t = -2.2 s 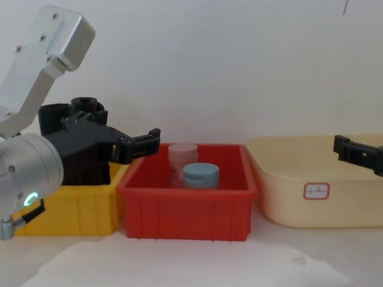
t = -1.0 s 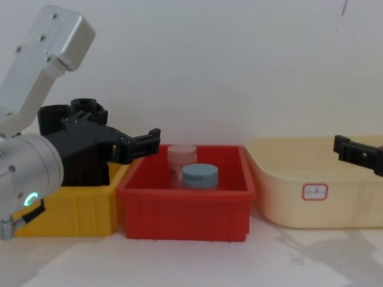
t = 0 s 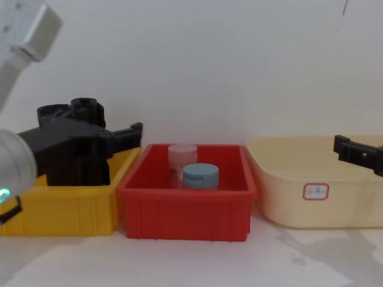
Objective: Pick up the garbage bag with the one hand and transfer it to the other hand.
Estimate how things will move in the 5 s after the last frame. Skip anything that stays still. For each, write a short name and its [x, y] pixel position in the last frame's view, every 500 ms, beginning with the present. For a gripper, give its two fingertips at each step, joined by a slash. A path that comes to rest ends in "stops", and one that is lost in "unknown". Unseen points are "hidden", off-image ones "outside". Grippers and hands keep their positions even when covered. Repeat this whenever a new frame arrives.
black garbage bag roll: [62, 159] [62, 159] [62, 159] [62, 159] [62, 159] [62, 159] [65, 159] [69, 158] [87, 132] [115, 91] [143, 58]
left gripper: [138, 135]/[83, 115] [102, 126]/[45, 114] [81, 130]/[26, 125] [71, 136]/[16, 133] [77, 135]/[24, 132] [86, 131]/[44, 129] [86, 129]/[59, 128] [87, 128]/[66, 126] [104, 100]/[84, 99] [131, 54]/[110, 54] [158, 16]/[136, 17]
right gripper: [337, 145]/[382, 135] [337, 145]/[382, 135] [337, 145]/[382, 135] [337, 145]/[382, 135] [337, 145]/[382, 135] [337, 145]/[382, 135] [337, 145]/[382, 135] [337, 145]/[382, 135] [333, 143]/[381, 133] [326, 139]/[377, 129] [316, 134]/[369, 124]

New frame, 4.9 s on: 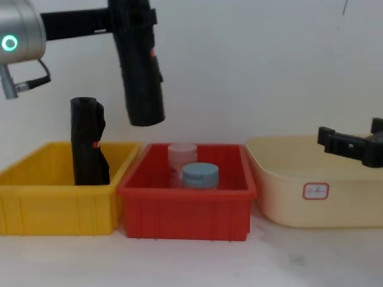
black garbage bag roll: [138, 57] [164, 58] [191, 59] [211, 60] [221, 62] [229, 62] [235, 67] [240, 70] [242, 70] [244, 67] [253, 61]
left gripper: [153, 17]/[130, 18] [179, 13]/[158, 15] [204, 8]/[186, 12] [223, 7]/[206, 12] [234, 10]/[217, 14] [241, 10]/[224, 15] [248, 15]/[231, 20] [255, 19]/[237, 24] [256, 21]/[238, 25] [262, 21]/[234, 28] [249, 19]/[215, 36]
right gripper: [321, 136]/[374, 126] [297, 126]/[347, 114] [273, 116]/[320, 102] [255, 110]/[299, 95] [244, 113]/[289, 96] [230, 115]/[274, 96] [223, 113]/[261, 97] [218, 110]/[249, 98] [220, 108]/[240, 100] [222, 105]/[240, 98] [231, 97]/[247, 91]

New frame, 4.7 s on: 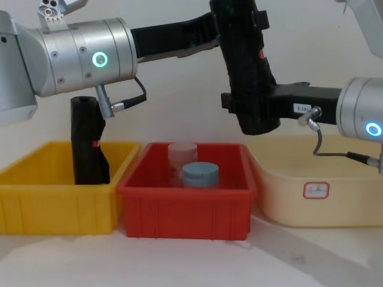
black garbage bag roll: [247, 64] [258, 60] [280, 64] [300, 101] [292, 160] [301, 173] [304, 176] stops
left gripper: [266, 20]/[227, 32] [238, 19]/[206, 39] [202, 22]/[175, 33] [176, 27]/[151, 34] [167, 35]/[142, 42] [165, 37]/[140, 43] stops
right gripper: [224, 101]/[241, 94] [235, 94]/[251, 89] [259, 97]/[275, 92] [277, 101]/[298, 96] [282, 108]/[321, 99] [281, 109]/[325, 99] [264, 115]/[305, 102] [236, 124]/[276, 107] [207, 133]/[245, 114] [186, 147]/[223, 126] [182, 165]/[217, 141]

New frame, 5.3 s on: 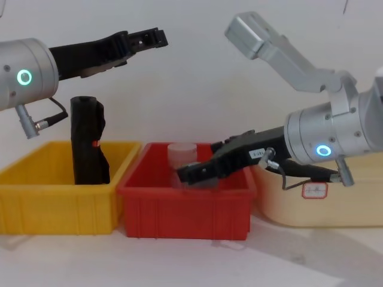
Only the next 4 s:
toothpick jar with blue lid: [200, 194] [200, 194] [202, 193] [205, 188] [212, 143] [252, 142] [281, 155] [283, 173] [283, 173]
right gripper: [180, 175]/[213, 149] [178, 178]/[211, 153] [183, 179]/[211, 160] [187, 172]/[204, 160] [196, 123]/[211, 117] [235, 89]/[253, 86] [269, 71]/[296, 68] [284, 71]/[327, 65] [256, 72]/[302, 62]

